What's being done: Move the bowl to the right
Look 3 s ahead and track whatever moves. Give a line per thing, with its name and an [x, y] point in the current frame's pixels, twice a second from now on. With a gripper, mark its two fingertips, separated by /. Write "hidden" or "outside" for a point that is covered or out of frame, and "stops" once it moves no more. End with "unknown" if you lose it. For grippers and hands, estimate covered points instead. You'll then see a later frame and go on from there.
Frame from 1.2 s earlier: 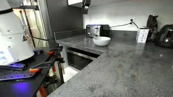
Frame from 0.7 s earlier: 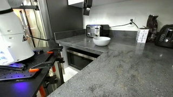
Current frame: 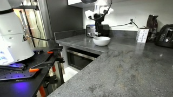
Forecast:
white bowl: [102, 41] [102, 41] [103, 40] [104, 40] [117, 38] [123, 42] [123, 44]
gripper: [99, 37]/[97, 32] [102, 45]/[100, 40] [104, 45]/[103, 43] [106, 44]/[106, 43] [120, 41]/[120, 41] [124, 45]/[124, 45] [126, 44]/[125, 42]

